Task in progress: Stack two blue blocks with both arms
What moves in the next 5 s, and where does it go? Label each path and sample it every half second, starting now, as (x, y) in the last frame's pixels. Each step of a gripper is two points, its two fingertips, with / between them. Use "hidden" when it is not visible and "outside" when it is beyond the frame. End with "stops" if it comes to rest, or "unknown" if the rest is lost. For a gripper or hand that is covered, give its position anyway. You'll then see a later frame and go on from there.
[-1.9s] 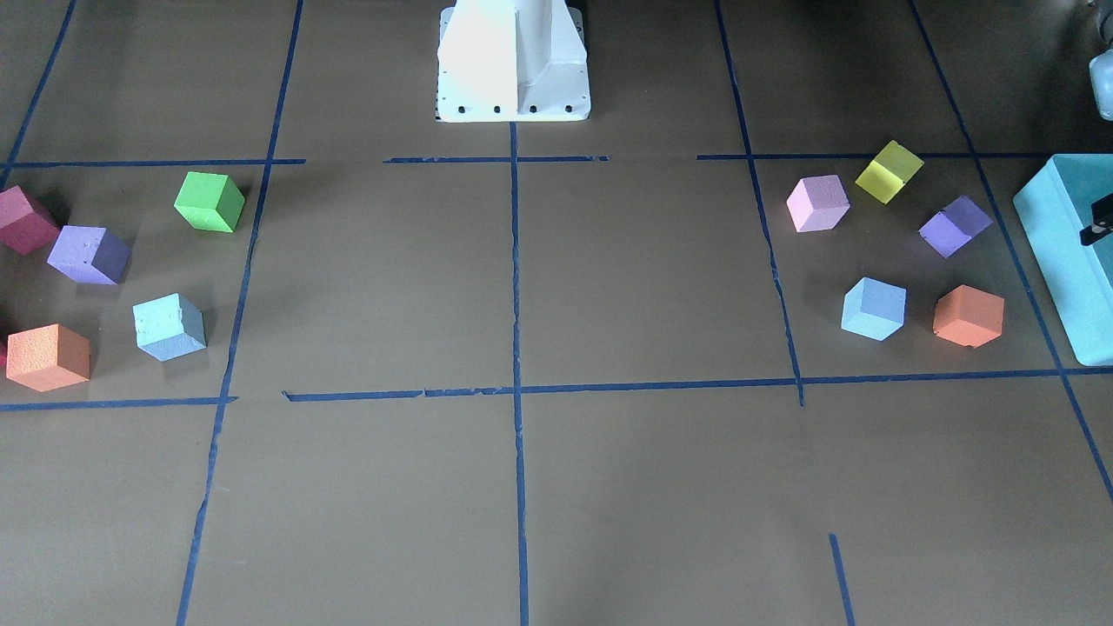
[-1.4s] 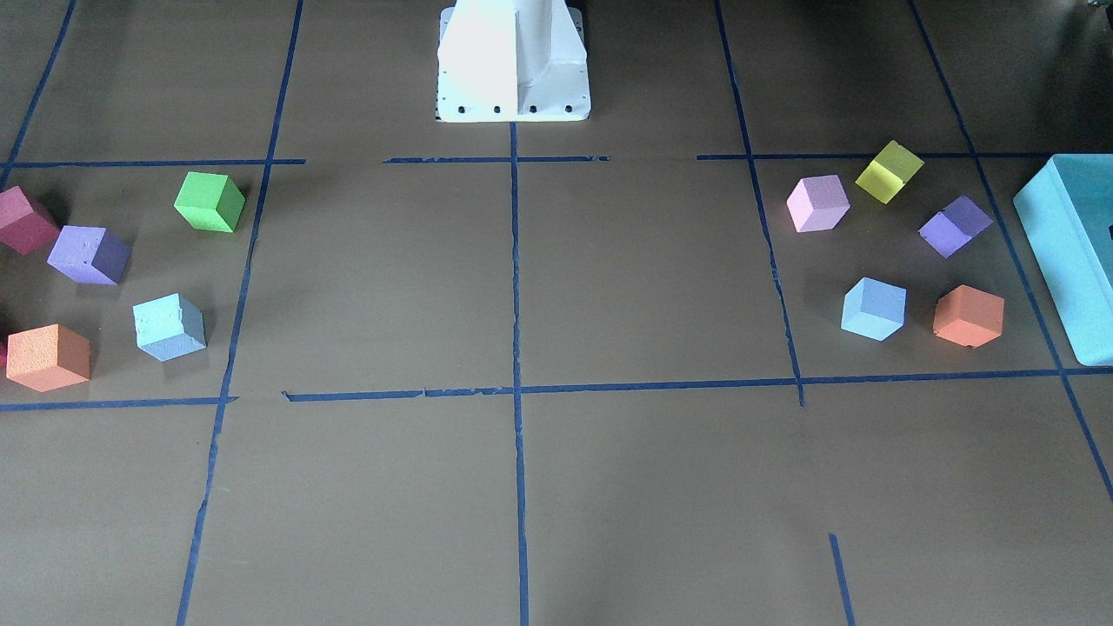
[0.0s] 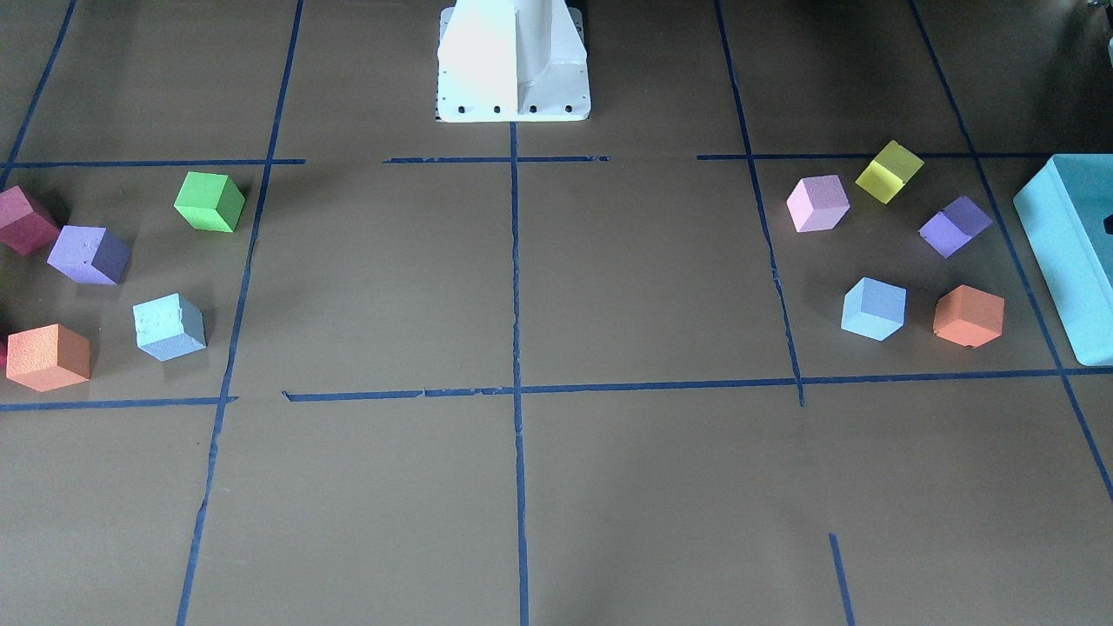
light blue block: (169, 327) (169, 327) (169, 327) (171, 328) (175, 329) (179, 330) (247, 325) (374, 315) (496, 306) (503, 301) (510, 297)
robot's left gripper: outside/(1108, 226) outside/(1107, 225) outside/(1107, 225) outside/(1107, 225) outside/(1105, 224) outside/(1103, 223) outside/(1100, 221) outside/(1097, 218) outside/(1088, 202) outside/(1087, 201) outside/(1071, 205)
robot's right gripper: outside (63, 300)/outside (167, 308)/(100, 320) (193, 312)/(125, 326) (201, 315)/(135, 331) (195, 321)/(152, 332) (281, 320)/(241, 327) (475, 301)/(436, 299) (521, 302)/(485, 297) (530, 294)/(496, 291) (544, 285)/(492, 284)

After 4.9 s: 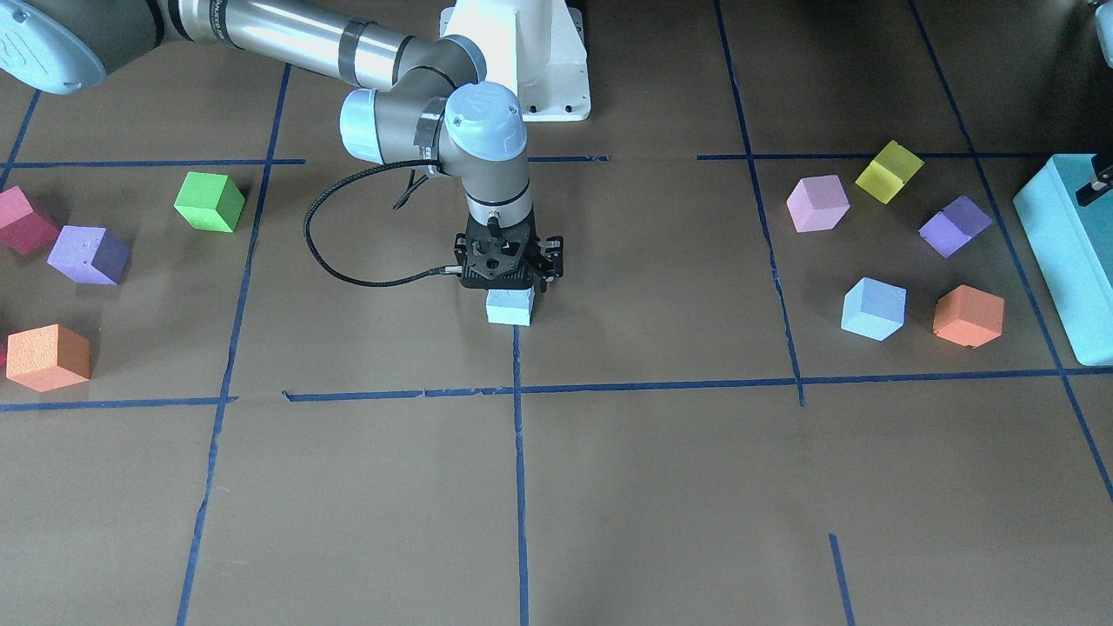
light blue block: (873, 308) (873, 308) (873, 308) (873, 308) (866, 309) (859, 311) (793, 307) (672, 297) (555, 289) (533, 286) (512, 283)
robot's left gripper: outside/(1078, 203) (1006, 256)/(945, 239) (935, 306)/(874, 288) (912, 308)/(852, 290) (899, 309)/(842, 292) (882, 309)/(839, 296) (831, 313)/(793, 304) (667, 278)/(626, 273) (574, 284)/(533, 280) (543, 281)/(503, 278) (532, 278)/(492, 276)
robot's right gripper: (540, 288)/(496, 287) (479, 256)/(415, 260) (378, 260)/(314, 262) (364, 266)/(299, 267) (362, 271)/(297, 272) (361, 276)/(296, 275) (346, 282)/(280, 283) (249, 300)/(178, 303) (158, 299)/(81, 305) stops

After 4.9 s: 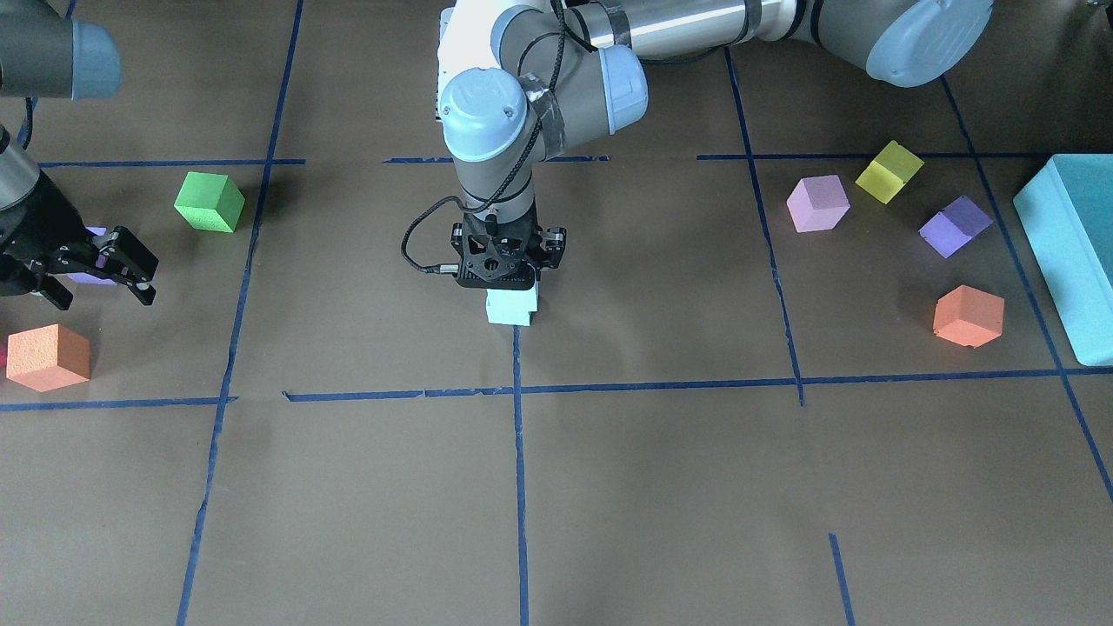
robot's left gripper: (532, 279)/(493, 277) (529, 275)/(490, 273) (523, 274)/(484, 271) (518, 273)/(479, 270) (525, 273)/(477, 269) (532, 271)/(469, 266) (628, 253)/(554, 245) (909, 243)/(833, 220) outside/(1062, 212) outside outside
robot's right gripper: (150, 300)/(73, 305) (150, 302)/(74, 306) (150, 303)/(74, 307) (150, 304)/(74, 308) (150, 305)/(74, 308) (149, 306)/(73, 309) (124, 308)/(47, 315) outside outside outside outside

